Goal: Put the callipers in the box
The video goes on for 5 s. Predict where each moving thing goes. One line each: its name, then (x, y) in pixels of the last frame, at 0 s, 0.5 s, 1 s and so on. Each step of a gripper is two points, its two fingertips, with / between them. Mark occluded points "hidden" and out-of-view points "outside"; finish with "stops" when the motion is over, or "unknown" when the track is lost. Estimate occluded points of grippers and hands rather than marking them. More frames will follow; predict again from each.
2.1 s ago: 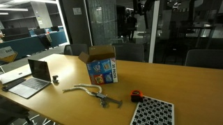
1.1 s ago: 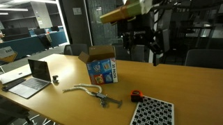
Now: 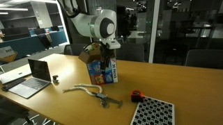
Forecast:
grey metal callipers: (107, 99) (107, 99) (107, 99) (107, 99) (107, 99) (107, 99) (107, 99) (108, 101) (112, 95) (114, 77) (105, 52)
gripper: (103, 74)/(107, 68) (98, 84)/(105, 77) (99, 93)/(106, 86) (100, 95)/(106, 88) (98, 96)/(103, 88) (96, 97)/(101, 90) (96, 98)/(100, 92) (97, 97)/(99, 93) (100, 93)/(102, 89) (102, 77)/(103, 74) (93, 57)/(95, 58)

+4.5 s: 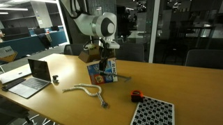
grey metal callipers: (114, 75) (104, 50) (115, 24) (118, 30) (121, 34) (115, 34) (111, 43) (108, 47) (103, 49) (98, 49) (98, 55)
gripper: (101, 75)/(103, 73) (93, 55)/(95, 55) (109, 27)/(109, 28) (119, 35)/(117, 34) (115, 38)/(113, 36) (108, 37)/(106, 34) (104, 45)/(103, 42) (103, 49)/(102, 47) (98, 50)/(98, 47) (93, 48)/(92, 46) (91, 46)/(90, 44)

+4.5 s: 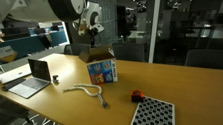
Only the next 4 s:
grey metal callipers: (98, 49) (98, 55) (98, 61) (98, 64) stops
gripper: (92, 48)/(92, 45) (91, 46)/(91, 44) (92, 47)/(93, 42) (92, 43)/(91, 39) (92, 32)/(88, 30) (96, 31)/(89, 29) (97, 37)/(87, 34) (89, 49)/(74, 43) (78, 59)/(61, 50)

